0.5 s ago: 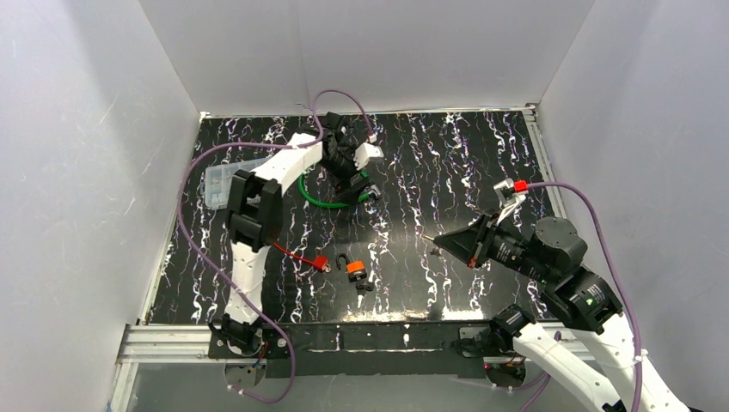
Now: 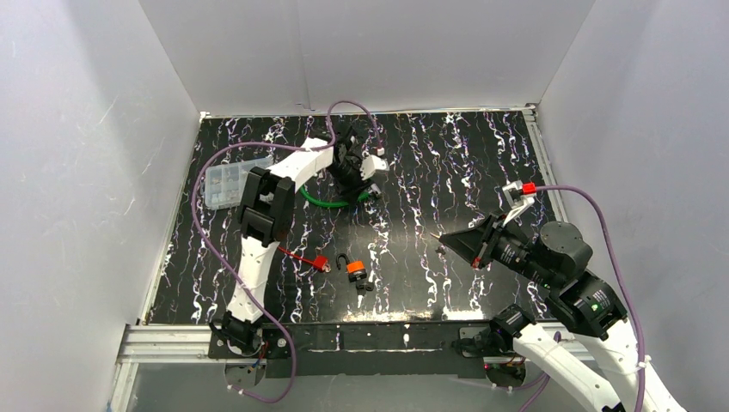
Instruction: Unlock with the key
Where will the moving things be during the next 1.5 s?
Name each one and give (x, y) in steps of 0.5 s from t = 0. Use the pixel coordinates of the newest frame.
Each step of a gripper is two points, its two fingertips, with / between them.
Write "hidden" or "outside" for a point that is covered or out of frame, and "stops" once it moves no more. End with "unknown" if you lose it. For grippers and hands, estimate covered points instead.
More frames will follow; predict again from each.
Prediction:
green cable lock: (337, 182) (358, 217) stops
left gripper: (355, 201)/(366, 191) (379, 242)/(388, 230) (364, 220)/(380, 218) (362, 219)/(380, 220)
right gripper: (441, 237)/(440, 240) (443, 236)/(442, 239) (452, 238)/(451, 242) (456, 239)/(454, 242)

